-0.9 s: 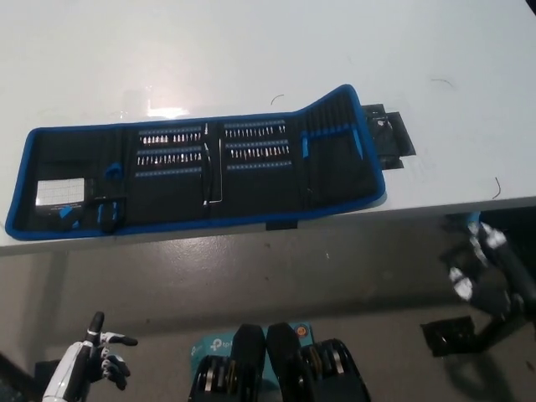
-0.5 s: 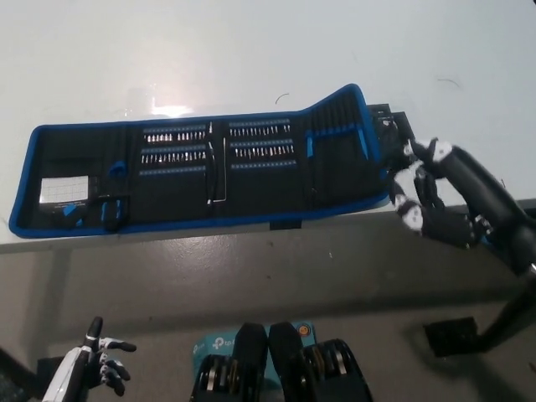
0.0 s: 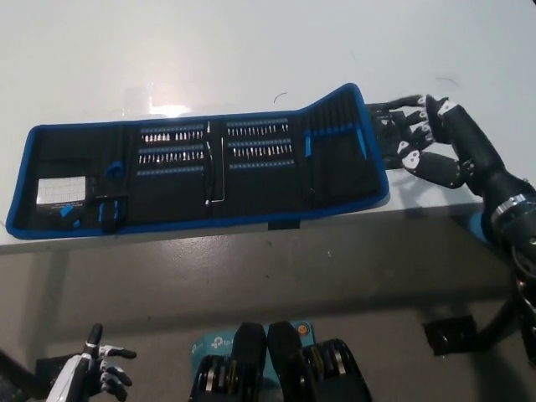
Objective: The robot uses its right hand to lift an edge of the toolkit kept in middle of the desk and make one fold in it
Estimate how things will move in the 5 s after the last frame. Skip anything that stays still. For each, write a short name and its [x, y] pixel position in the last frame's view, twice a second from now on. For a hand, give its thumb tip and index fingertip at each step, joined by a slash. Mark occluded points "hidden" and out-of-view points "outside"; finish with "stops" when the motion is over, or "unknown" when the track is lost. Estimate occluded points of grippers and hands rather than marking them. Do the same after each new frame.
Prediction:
black toolkit with blue trim: [202, 171] [201, 171] [195, 172] [181, 174] [172, 175] [171, 174] [148, 174] [142, 185] [140, 190] stops
left robot hand: [98, 325]/[136, 355] [99, 324]/[137, 354] [98, 324]/[137, 355] [97, 323]/[137, 354] [99, 323]/[138, 354] [101, 323]/[140, 356] [101, 320]/[140, 352] [104, 318]/[143, 351] [109, 319]/[147, 352] [112, 320]/[150, 354] [112, 321]/[150, 356]
right robot hand: [399, 145]/[386, 106] [373, 180]/[390, 113] [336, 198]/[374, 133] [322, 187]/[349, 148] [332, 173]/[335, 159] [338, 164]/[329, 159] [279, 150]/[269, 142] [232, 208]/[221, 198] [217, 220]/[208, 209] [213, 221]/[207, 196] [214, 227]/[210, 180]

